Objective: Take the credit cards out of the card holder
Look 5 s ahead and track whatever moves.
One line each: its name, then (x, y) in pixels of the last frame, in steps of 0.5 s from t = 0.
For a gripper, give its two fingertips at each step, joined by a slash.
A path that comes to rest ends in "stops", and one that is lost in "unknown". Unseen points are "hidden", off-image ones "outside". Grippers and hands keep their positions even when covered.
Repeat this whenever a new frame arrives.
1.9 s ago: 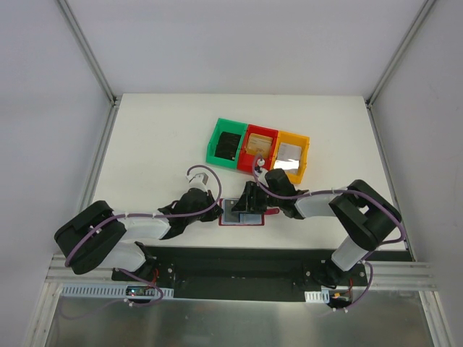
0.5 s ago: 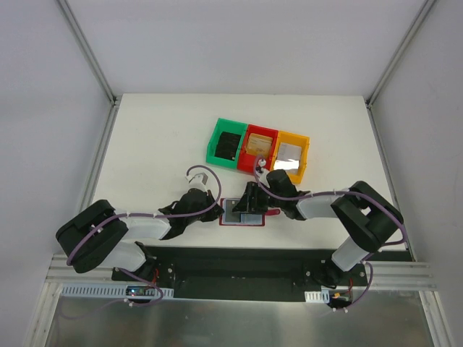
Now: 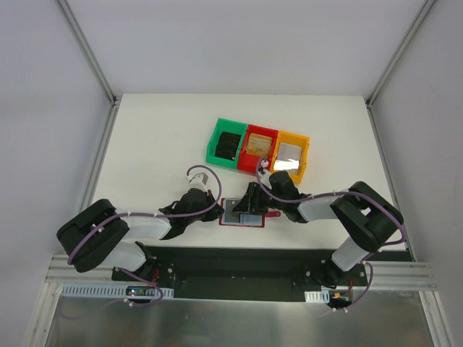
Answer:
black credit card: (232, 211) (233, 210) (234, 209) (235, 209) (236, 208) (237, 208) (239, 209) (239, 209) (241, 209) (242, 208) (245, 208)

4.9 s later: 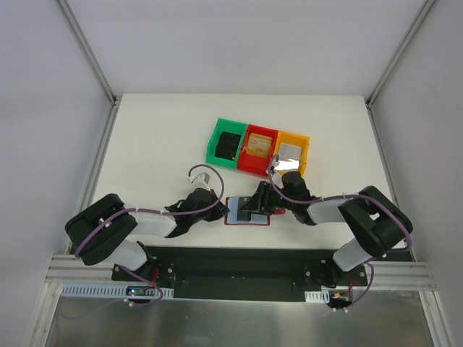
red card holder: (248, 211) (248, 211) (248, 211) (247, 210) (245, 210) (234, 211) stops
black credit card: (245, 208) (245, 208) (245, 208) (246, 207) (250, 205) (258, 201) (262, 195) (258, 204) (253, 215) (249, 226) (246, 222)
robot's left gripper: (226, 209)/(226, 209) (226, 209)/(226, 209) (225, 210)/(225, 210) (225, 210)/(225, 210) (223, 210)/(223, 210) (214, 208)/(228, 205) (207, 199)/(223, 197) (224, 199)/(233, 206) (237, 213)/(240, 222) (240, 221)/(241, 223) (240, 219)/(240, 219)
robot's right gripper: (241, 208)/(245, 209) (243, 208)/(246, 209) (245, 207)/(247, 208) (247, 208)/(247, 208) (252, 206)/(252, 206) (260, 204)/(260, 204) (265, 195)/(265, 195) (256, 210)/(256, 210) (252, 224)/(252, 224) (250, 226)/(250, 226) (251, 225)/(253, 219)

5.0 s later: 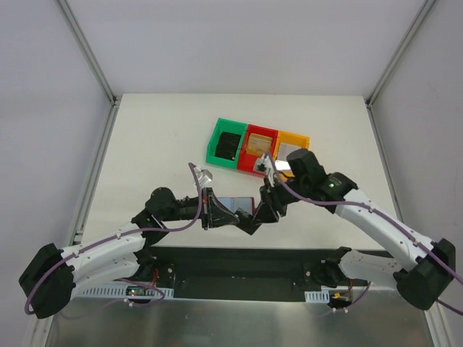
black credit card: (246, 221) (238, 202) (239, 201) (234, 197) (236, 197) (237, 197) (238, 197) (238, 205) (239, 215) stops
robot's left gripper: (239, 218)/(239, 218) (229, 201)/(229, 201) (231, 198)/(231, 199) (225, 195)/(225, 195) (228, 196)/(228, 196) (228, 196)/(228, 196) (225, 189)/(227, 195) (226, 172)/(234, 187) (238, 200)/(238, 205) (239, 201)/(238, 207) (241, 205)/(241, 208)
robot's right gripper: (253, 221)/(255, 215) (254, 206)/(258, 202) (251, 193)/(254, 189) (255, 192)/(259, 187) (249, 196)/(251, 191) (244, 200)/(245, 198) (243, 201)/(243, 201) (244, 207)/(244, 207) (246, 217)/(246, 217) stops

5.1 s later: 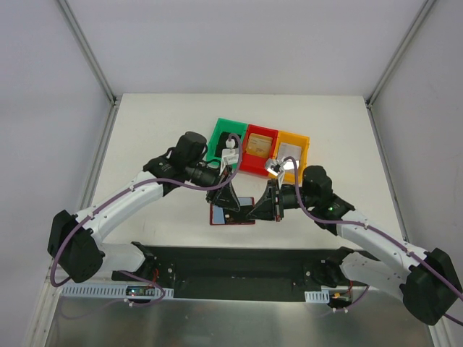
black credit card: (239, 215) (237, 213) (232, 194) (218, 173) (218, 159) (223, 152) stops
robot's left gripper: (241, 205)/(241, 208) (239, 208)/(239, 208) (234, 190)/(234, 190) (223, 172)/(223, 172) (223, 156)/(223, 156) (228, 148)/(228, 149) (222, 149)/(222, 149) (223, 147)/(223, 147) (226, 148)/(226, 149) stops
robot's right gripper: (246, 216)/(246, 216) (246, 218)/(246, 214) (252, 212)/(254, 205) (255, 215)/(257, 209) (258, 221)/(260, 215) (258, 225)/(260, 220) (258, 226)/(260, 221) (256, 224)/(258, 221) stops

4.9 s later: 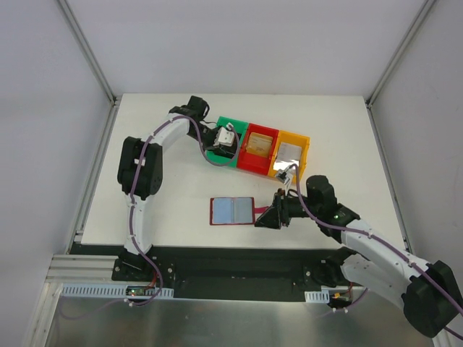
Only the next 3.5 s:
robot's left gripper: (228, 151)/(228, 151) (228, 151)/(228, 151) (227, 150)/(227, 151) (230, 138)/(226, 157) (230, 133)/(226, 155) (229, 116)/(227, 140) (208, 119)/(226, 135) (166, 169)/(189, 163)
robot's right gripper: (254, 223)/(257, 220) (254, 224)/(257, 221) (254, 224)/(257, 221) (254, 224)/(257, 221) (254, 223)/(256, 220) (254, 222)/(256, 219) (260, 208)/(265, 203) (285, 191)/(298, 189)

